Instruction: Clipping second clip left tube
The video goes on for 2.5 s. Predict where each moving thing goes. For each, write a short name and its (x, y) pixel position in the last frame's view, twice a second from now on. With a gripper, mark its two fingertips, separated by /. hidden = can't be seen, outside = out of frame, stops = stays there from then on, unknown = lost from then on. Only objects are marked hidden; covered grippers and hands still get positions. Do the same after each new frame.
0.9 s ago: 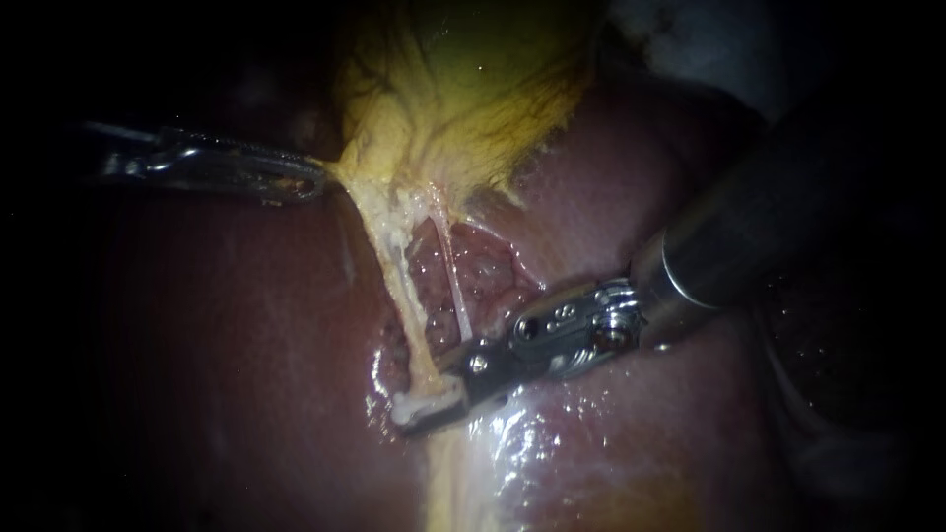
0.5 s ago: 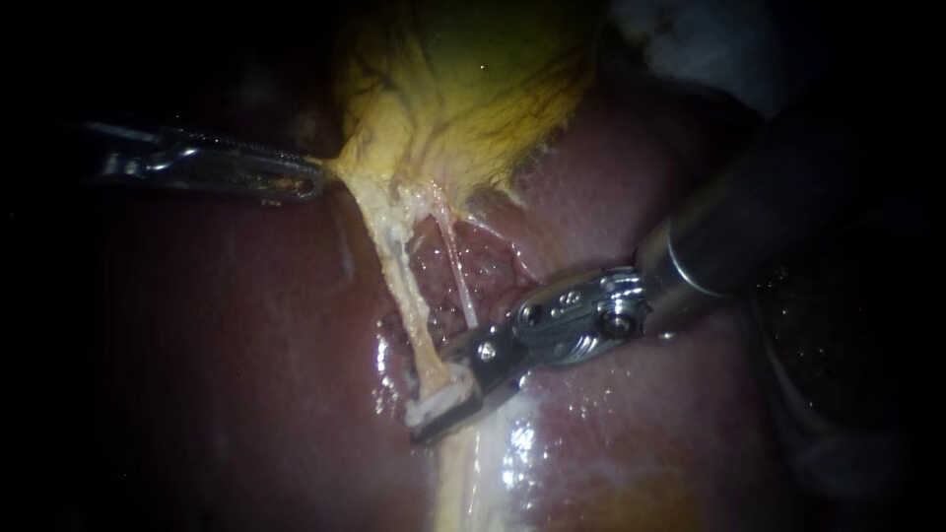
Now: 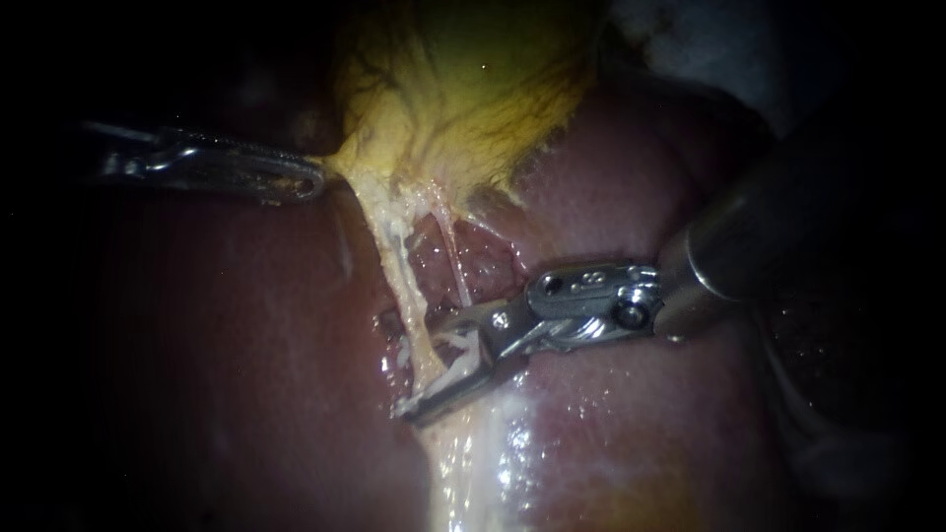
white surgical clip: (442, 365) (428, 374) (425, 383) (420, 368) (409, 381) (399, 392)
right gripper: (395, 352)/(401, 420) (380, 365)/(395, 429) (372, 377)/(401, 435) (366, 361)/(394, 415) (358, 379)/(384, 426) (352, 393)/(375, 436)

